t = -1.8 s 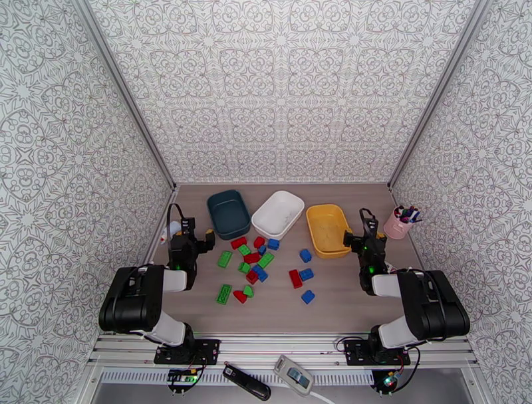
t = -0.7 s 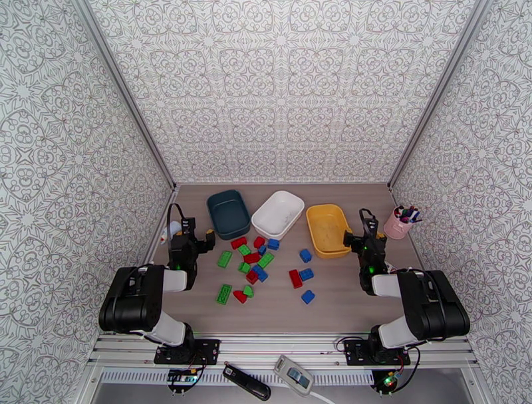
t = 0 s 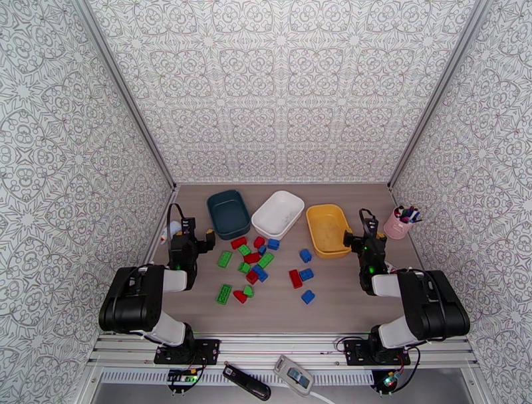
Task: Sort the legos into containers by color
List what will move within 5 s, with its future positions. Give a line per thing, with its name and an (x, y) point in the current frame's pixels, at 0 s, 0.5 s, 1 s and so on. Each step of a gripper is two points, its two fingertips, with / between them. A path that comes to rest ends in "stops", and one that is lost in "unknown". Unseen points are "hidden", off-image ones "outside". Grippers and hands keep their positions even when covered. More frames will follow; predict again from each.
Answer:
blue square lego brick: (308, 297) (308, 297) (308, 297) (308, 297) (308, 297) hidden hidden hidden hidden hidden (322, 239)
left gripper: (180, 234)/(209, 232) (175, 230)/(206, 226) (169, 228)/(200, 219) (182, 249)/(210, 235) (219, 287)/(244, 274) (218, 291)/(243, 278) (216, 291)/(241, 278) (216, 291)/(241, 278) (224, 289)/(248, 276) (249, 257)/(277, 250) (235, 259)/(262, 249)
right gripper: (349, 231)/(380, 234) (355, 223)/(387, 229) (359, 219)/(391, 226) (344, 236)/(373, 242) (310, 277)/(336, 277) (305, 297)/(324, 293) (304, 297)/(317, 294) (306, 288)/(318, 287) (308, 284)/(320, 284) (327, 249)/(338, 251) (323, 235)/(339, 239)

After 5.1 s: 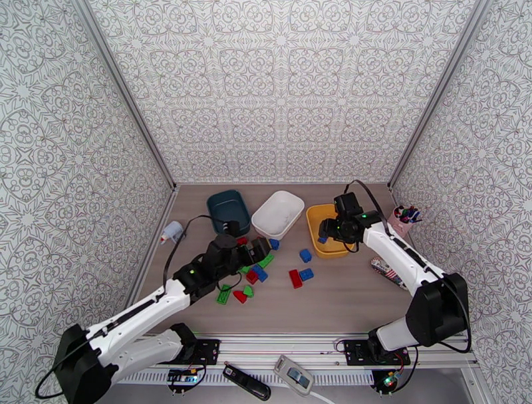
long blue lego brick: (259, 273) (259, 273) (259, 273) hidden hidden hidden hidden (325, 245) stops
left gripper: (232, 259)/(258, 249) (207, 267)/(232, 254) (196, 274)/(221, 260) (196, 275)/(221, 261) (195, 275)/(220, 261) (200, 273)/(225, 258) (239, 256)/(267, 250) (258, 255)/(284, 251) (234, 257)/(261, 248) (227, 264)/(253, 253) (226, 264)/(252, 254)
right gripper: (322, 233)/(339, 237) (284, 258)/(302, 254) (262, 282)/(276, 274) (255, 277)/(268, 270) (257, 274)/(265, 269) (260, 265)/(269, 261) (317, 239)/(326, 239) (320, 236)/(337, 239) (300, 241)/(318, 241) (292, 251)/(309, 249) (294, 255)/(310, 252)

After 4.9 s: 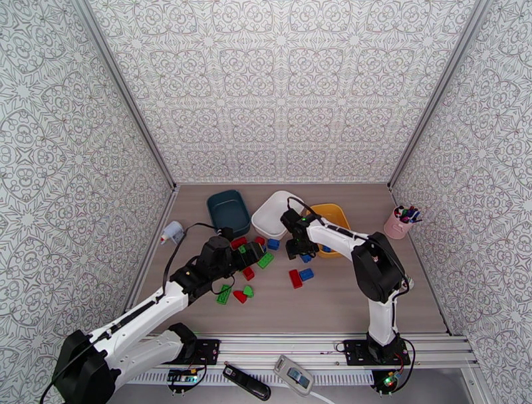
blue lego block: (305, 256) (303, 258) (302, 259) (303, 249) (330, 238) (339, 244) (340, 244) (340, 244) hidden hidden hidden
blue studded lego brick: (306, 274) (306, 274) (306, 274) (306, 274) (306, 274) (306, 274) (306, 274) hidden (297, 267) stops
left gripper: (226, 264)/(252, 254) (226, 264)/(252, 254) (227, 264)/(253, 254) (238, 263)/(264, 255) (265, 252)/(292, 246) (262, 254)/(289, 248) (242, 261)/(268, 252) (234, 265)/(259, 255) (233, 266)/(258, 256) (229, 269)/(254, 257) (231, 271)/(256, 260)
right gripper: (293, 254)/(310, 252) (295, 257)/(309, 254) (296, 259)/(307, 257) (297, 249)/(308, 247) (325, 235)/(336, 237) (323, 239)/(341, 242) (306, 262)/(322, 266) (297, 272)/(313, 276) (291, 267)/(307, 271) (289, 264)/(301, 265) (292, 262)/(303, 262)

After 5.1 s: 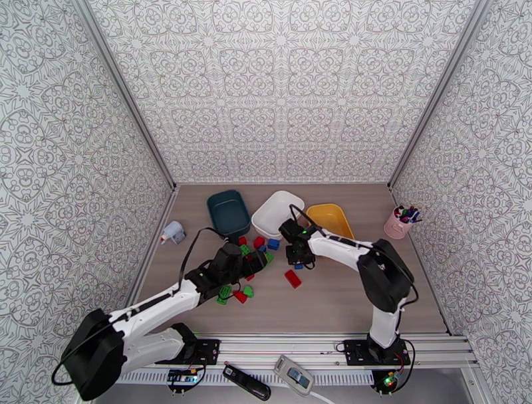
blue studded lego brick: (298, 264) (311, 258) (323, 252) (333, 247) hidden hidden hidden hidden hidden hidden (333, 247)
small blue lego brick: (262, 249) (262, 249) (262, 249) (262, 249) (262, 249) (262, 249) (262, 249) (262, 249) hidden hidden (327, 245)
left gripper: (232, 271)/(257, 261) (230, 265)/(255, 255) (227, 259)/(253, 249) (222, 257)/(248, 246) (211, 269)/(236, 257) (205, 275)/(230, 262) (203, 277)/(227, 263) (202, 278)/(226, 265) (204, 277)/(229, 264) (220, 271)/(246, 260) (250, 259)/(277, 253)
right gripper: (293, 261)/(303, 262) (297, 252)/(311, 253) (302, 243)/(318, 245) (298, 236)/(316, 239) (265, 240)/(282, 241) (257, 244)/(273, 244) (256, 246)/(271, 247) (257, 248)/(269, 248) (260, 246)/(269, 247) (277, 239)/(287, 241) (321, 234)/(337, 239)

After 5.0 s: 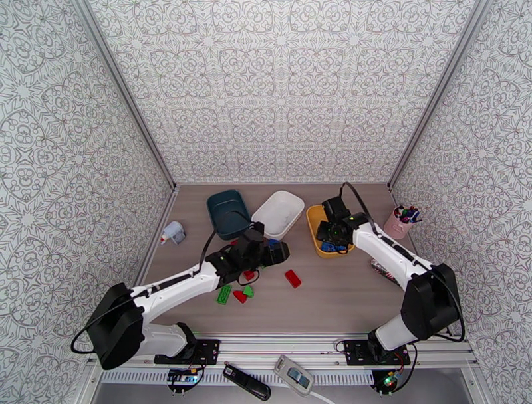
blue square lego brick: (274, 244) (274, 244) hidden hidden hidden (274, 244) hidden hidden (327, 241) hidden (324, 243)
left gripper: (250, 259)/(277, 253) (239, 255)/(266, 248) (219, 264)/(244, 254) (211, 271)/(236, 259) (209, 273)/(234, 260) (208, 273)/(233, 260) (214, 271)/(238, 260) (225, 268)/(250, 259) (237, 265)/(262, 259) (229, 266)/(254, 257) (218, 271)/(243, 261)
right gripper: (321, 234)/(337, 239) (314, 237)/(332, 241) (272, 243)/(289, 245) (264, 243)/(281, 245) (265, 243)/(280, 245) (268, 243)/(278, 244) (279, 242)/(289, 244) (302, 238)/(313, 241) (326, 233)/(341, 237) (297, 259)/(316, 256) (287, 279)/(304, 274)

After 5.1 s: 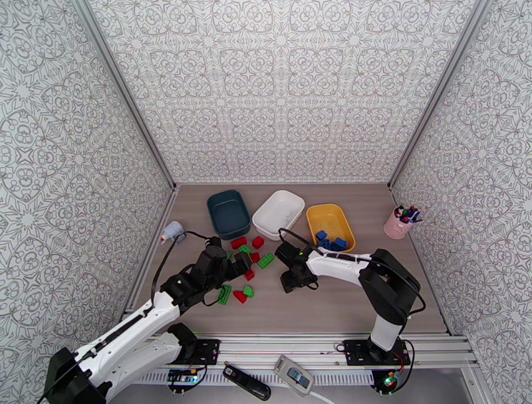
long red lego brick: hidden hidden (294, 261) (286, 234) hidden hidden hidden hidden hidden (267, 219) (267, 219)
red square lego brick: (249, 274) (249, 274) (249, 274) (249, 274) (249, 274) (249, 274) (249, 274) (249, 274) (250, 274) (258, 262) (277, 235)
left gripper: (215, 273)/(240, 262) (217, 273)/(242, 263) (226, 264)/(252, 255) (227, 249)/(253, 239) (221, 249)/(247, 239) (211, 261)/(237, 250) (201, 274)/(226, 261) (199, 281)/(218, 265) (199, 287)/(210, 267) (204, 283)/(214, 263) (216, 266)/(236, 252)
right gripper: (286, 283)/(303, 277) (289, 279)/(300, 275) (290, 263)/(300, 262) (283, 231)/(292, 233) (274, 226)/(285, 227) (266, 240)/(280, 238) (258, 255)/(275, 250) (253, 263)/(268, 257) (248, 270)/(260, 264) (253, 262)/(263, 258) (273, 233)/(284, 233)

